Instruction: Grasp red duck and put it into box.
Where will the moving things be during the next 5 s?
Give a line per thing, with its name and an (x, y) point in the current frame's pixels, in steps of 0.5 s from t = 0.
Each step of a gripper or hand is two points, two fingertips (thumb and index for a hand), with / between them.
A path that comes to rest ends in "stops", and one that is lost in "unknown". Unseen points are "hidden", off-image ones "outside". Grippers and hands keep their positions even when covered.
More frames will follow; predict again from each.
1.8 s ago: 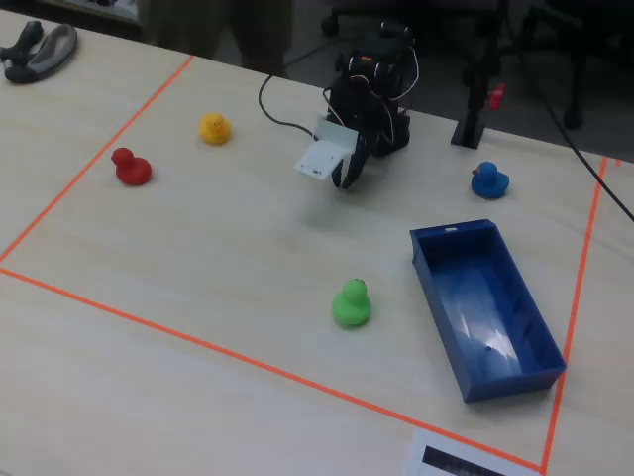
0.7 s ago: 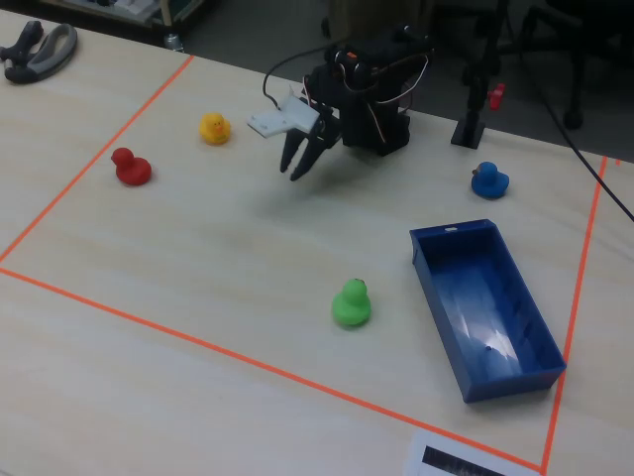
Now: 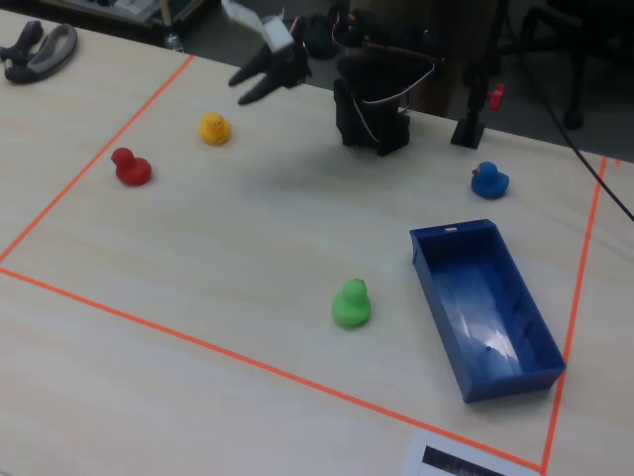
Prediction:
person's hand: outside outside outside outside outside outside (632, 196)/(619, 189) (631, 213)/(619, 208) (631, 225)/(618, 222) (630, 236)/(616, 234) (628, 240)/(612, 242)
gripper: (229, 91)/(235, 105) (175, 6)/(176, 17) (126, 13)/(121, 24) (131, 50)/(126, 65) (134, 79)/(129, 97) (129, 104)/(125, 123) (122, 118)/(117, 138) (127, 135)/(123, 157) (122, 143)/(118, 164) (125, 155)/(123, 177) (115, 161)/(113, 178)

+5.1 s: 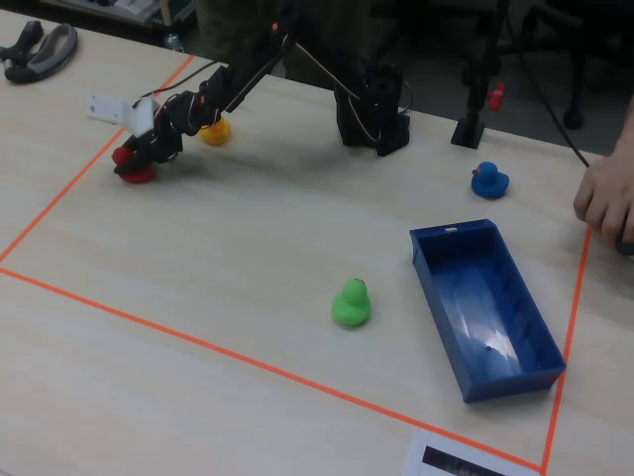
red rubber duck: (134, 167) (138, 161) (225, 140) (349, 140) (458, 175) (485, 222) (476, 268) (472, 289) (472, 295) stops
person's hand: (628, 241)/(611, 243) (630, 203)/(615, 197) outside outside outside outside outside outside outside outside outside
gripper: (115, 162)/(114, 170) (118, 157)/(117, 160) (173, 145)/(172, 146) (343, 156)/(346, 157) (444, 195)/(450, 196) (482, 267)/(491, 268) (422, 255)/(443, 257) (327, 139)/(327, 139) (338, 162)/(338, 162) (344, 190)/(344, 190) (344, 188)/(344, 188)

